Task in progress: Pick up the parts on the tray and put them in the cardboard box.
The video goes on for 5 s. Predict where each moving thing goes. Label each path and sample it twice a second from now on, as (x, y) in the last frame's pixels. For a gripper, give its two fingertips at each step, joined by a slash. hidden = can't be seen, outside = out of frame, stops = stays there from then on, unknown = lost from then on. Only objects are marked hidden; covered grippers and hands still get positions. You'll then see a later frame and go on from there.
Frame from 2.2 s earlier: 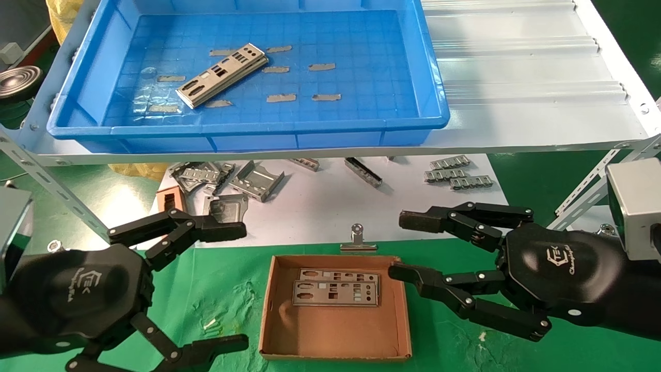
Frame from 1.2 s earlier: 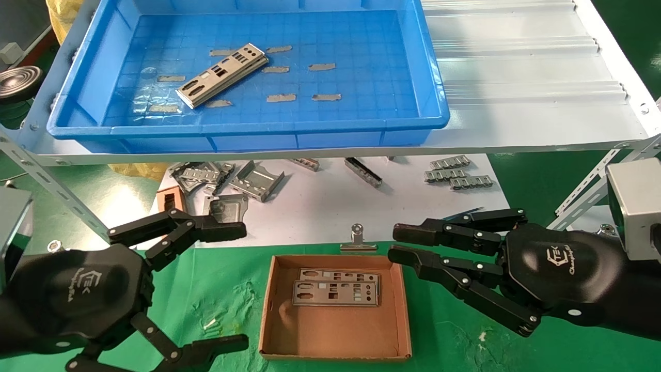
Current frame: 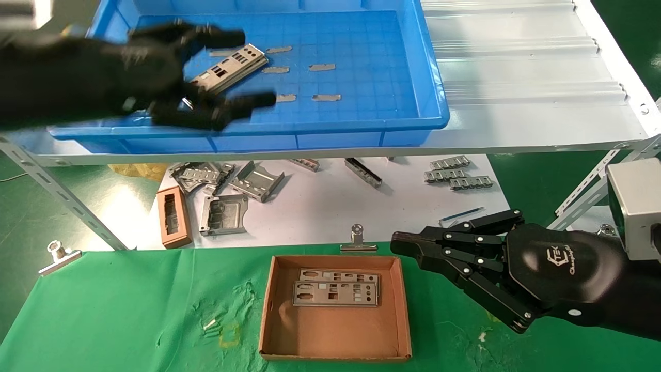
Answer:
metal I/O shield plate: (221, 74) (221, 74) (221, 74) (221, 74) (218, 66) (215, 58) (213, 53) (215, 63) (217, 72) (217, 66) (216, 57)
robot's left gripper: (270, 96)/(245, 49) (268, 61)/(238, 34) (254, 60)/(222, 37) (253, 63)/(222, 42) (255, 64)/(233, 48) (249, 52)/(236, 42) (247, 39)/(234, 30) (251, 58)/(239, 49) (248, 57)/(233, 47) (247, 51)/(234, 42) (247, 44)/(234, 35)
robot's right gripper: (419, 248)/(420, 244) (419, 253)/(421, 239) (422, 268)/(427, 228) (430, 282)/(436, 219) stops

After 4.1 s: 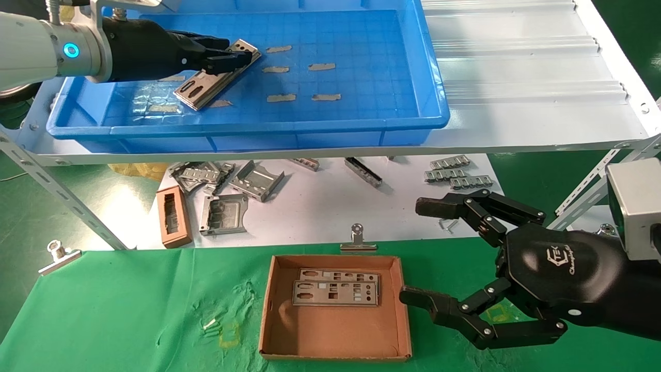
metal I/O shield plate: (217, 73) (217, 65) (216, 56) (220, 50) (242, 67) (280, 165) (318, 272) (329, 289) stops
robot's left gripper: (248, 57)/(233, 46) (247, 49)/(234, 40) (247, 42)/(234, 34) (260, 29)/(248, 19) (283, 54)/(275, 38) (310, 180)/(308, 158) (344, 278)/(343, 259) (355, 296)/(354, 278) (359, 297)/(358, 276) (348, 302)/(341, 266) (337, 303)/(326, 258)

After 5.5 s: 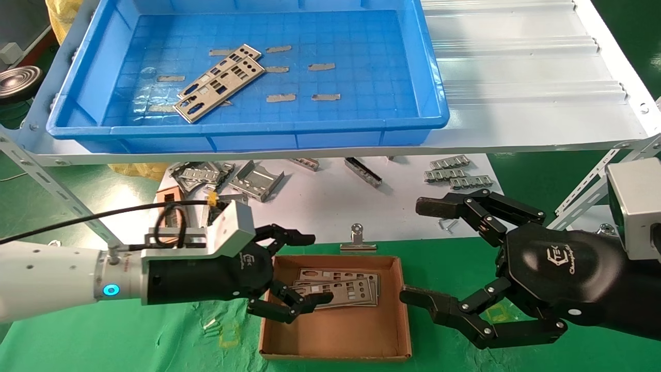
robot's left gripper: (329, 295)/(316, 246) (310, 288)/(297, 234) (283, 294)/(272, 228) (250, 321)/(245, 236) (238, 336)/(237, 242) (241, 332)/(239, 240) stops

